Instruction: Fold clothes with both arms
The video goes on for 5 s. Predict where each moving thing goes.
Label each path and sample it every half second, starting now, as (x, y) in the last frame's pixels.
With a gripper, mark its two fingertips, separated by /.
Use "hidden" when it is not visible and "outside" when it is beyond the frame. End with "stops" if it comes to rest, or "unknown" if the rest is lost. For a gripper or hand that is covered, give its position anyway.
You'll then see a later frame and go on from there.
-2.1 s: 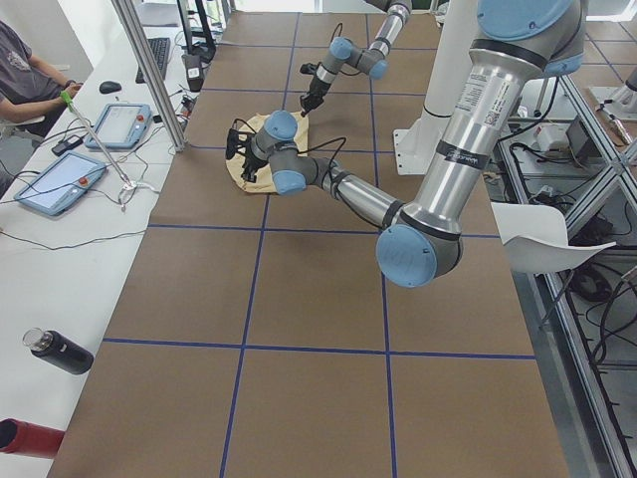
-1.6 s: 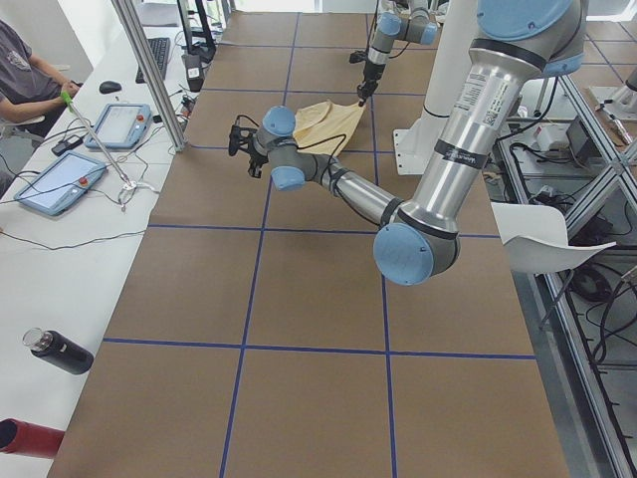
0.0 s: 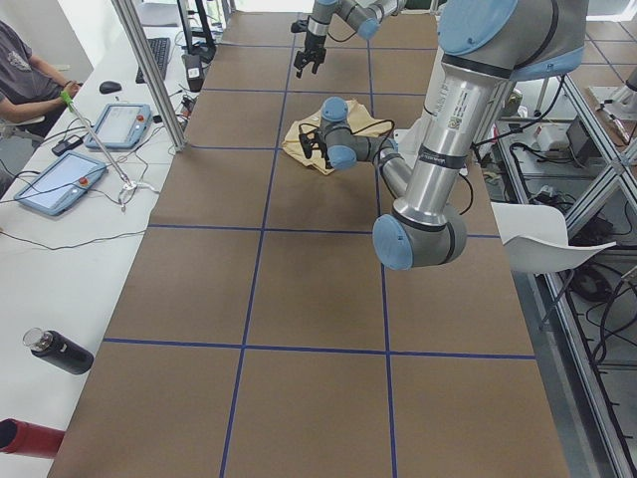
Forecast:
yellow shirt: (333, 136) (333, 136) (333, 136) (333, 136) (333, 135) (318, 147) (304, 156) (296, 159) stops
robot's left gripper: (327, 168)/(323, 158) (326, 171)/(323, 162) (325, 174)/(322, 164) (325, 173)/(322, 166) (318, 167)/(318, 167) (261, 164)/(261, 164) (218, 165)/(219, 163) (214, 178)/(216, 165) (216, 195)/(220, 182) (217, 199)/(221, 186) (218, 202)/(222, 189)
robot's right gripper: (297, 77)/(311, 73) (291, 78)/(305, 74) (290, 81)/(304, 76) (290, 81)/(304, 77) (290, 82)/(304, 77) (290, 82)/(304, 77) (290, 86)/(303, 81) (306, 111)/(318, 106) (327, 139)/(331, 131) (341, 149)/(339, 144) (343, 152)/(341, 149)

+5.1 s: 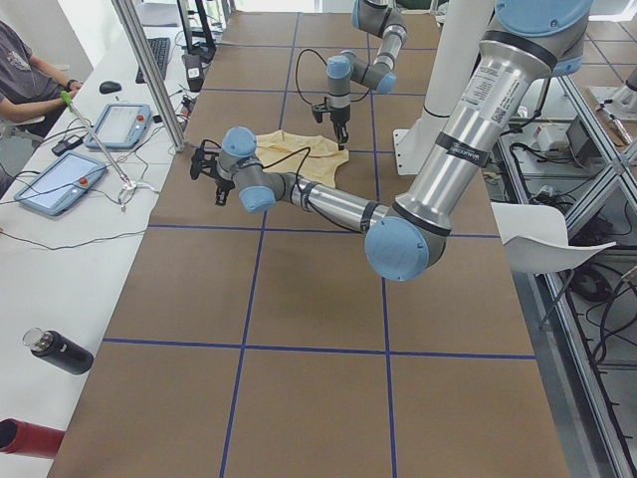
robot's left gripper: (218, 203)/(222, 189) (218, 202)/(222, 188) (218, 199)/(222, 185) (219, 198)/(222, 184) (219, 198)/(222, 184) (220, 198)/(223, 184) (220, 198)/(223, 184) (220, 197)/(223, 184) (220, 197)/(223, 184) (220, 196)/(223, 182) (239, 187)/(240, 172)
robot's right gripper: (342, 151)/(341, 149) (340, 143)/(340, 143) (347, 141)/(347, 141) (349, 141)/(349, 140) (340, 139)/(346, 133) (333, 139)/(346, 136) (333, 142)/(348, 139) (330, 146)/(344, 143) (332, 147)/(341, 145) (337, 146)/(337, 146) (339, 140)/(339, 140)

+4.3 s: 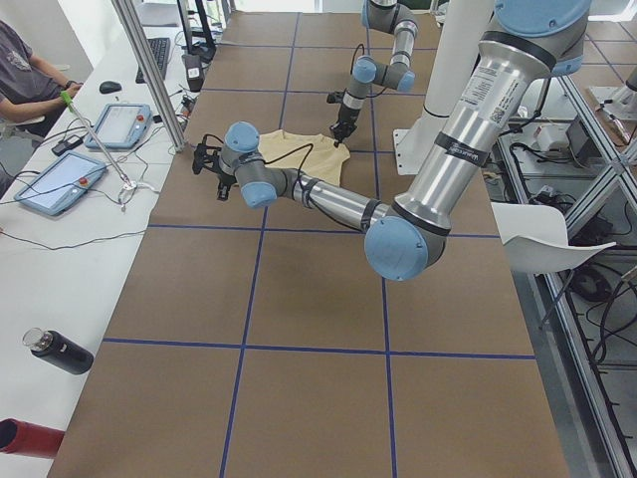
yellow shirt: (294, 159) (294, 159) (294, 159) (294, 159) (295, 158) (296, 156) (297, 156) (297, 156) (299, 155) (302, 155) (306, 155)
robot's left gripper: (220, 197)/(223, 183) (223, 193)/(226, 179) (277, 173)/(275, 158) (330, 173)/(326, 159) (344, 178)/(340, 166) (346, 181)/(342, 170) (346, 183)/(342, 174) (345, 180)/(344, 178) (348, 170)/(348, 170) (360, 149)/(360, 149) (346, 141)/(346, 141)
robot's right gripper: (336, 147)/(338, 146) (337, 143)/(338, 143) (340, 138)/(340, 138) (341, 134)/(342, 133) (342, 133)/(343, 133) (342, 134)/(343, 133) (343, 134)/(343, 134) (344, 134)/(344, 134) (344, 134)/(344, 134) (355, 118)/(356, 118) (342, 109)/(343, 108)

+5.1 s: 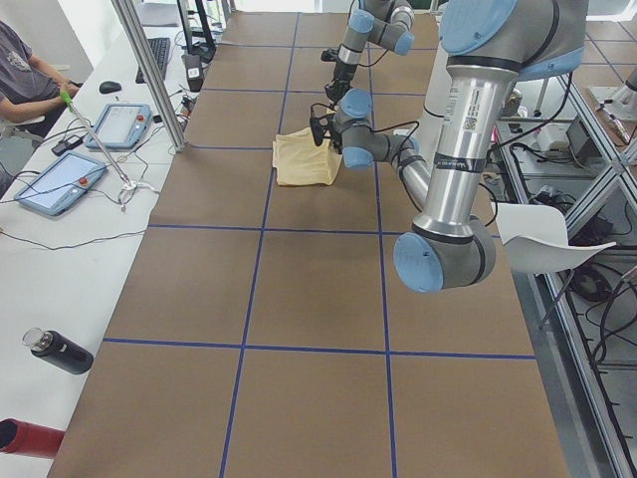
robot's left gripper: (333, 144)/(333, 144) (290, 157)/(290, 157) (253, 178)/(252, 172) (239, 185)/(238, 163) (224, 200)/(231, 175) (207, 257)/(225, 231) (205, 310)/(227, 281) (219, 315)/(239, 285) (230, 308)/(249, 277) (232, 308)/(248, 275) (237, 313)/(250, 280)
robot's right gripper: (333, 110)/(334, 110) (307, 122)/(307, 122) (267, 128)/(270, 127) (241, 107)/(253, 101) (245, 75)/(254, 66) (260, 30)/(263, 21) (277, 11)/(278, 2) (283, 11)/(282, 3) (285, 11)/(284, 3) (299, 13)/(298, 5) (304, 15)/(303, 8)

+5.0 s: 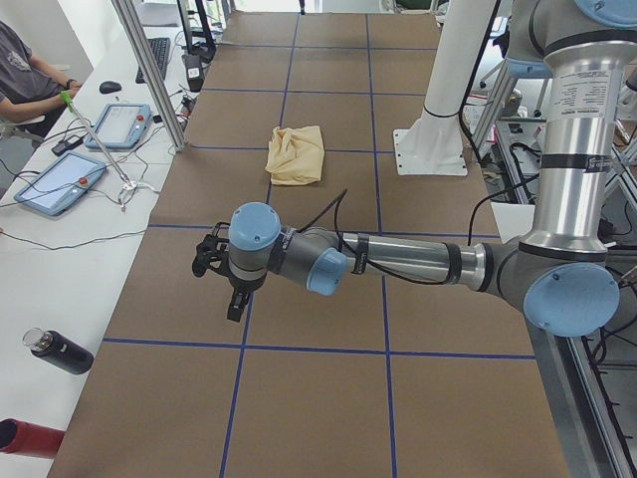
robot's left gripper: (237, 313)/(250, 280) (233, 306)/(247, 273) (231, 302)/(245, 269) (230, 293)/(246, 262) (224, 284)/(241, 254) (224, 286)/(241, 256) stops

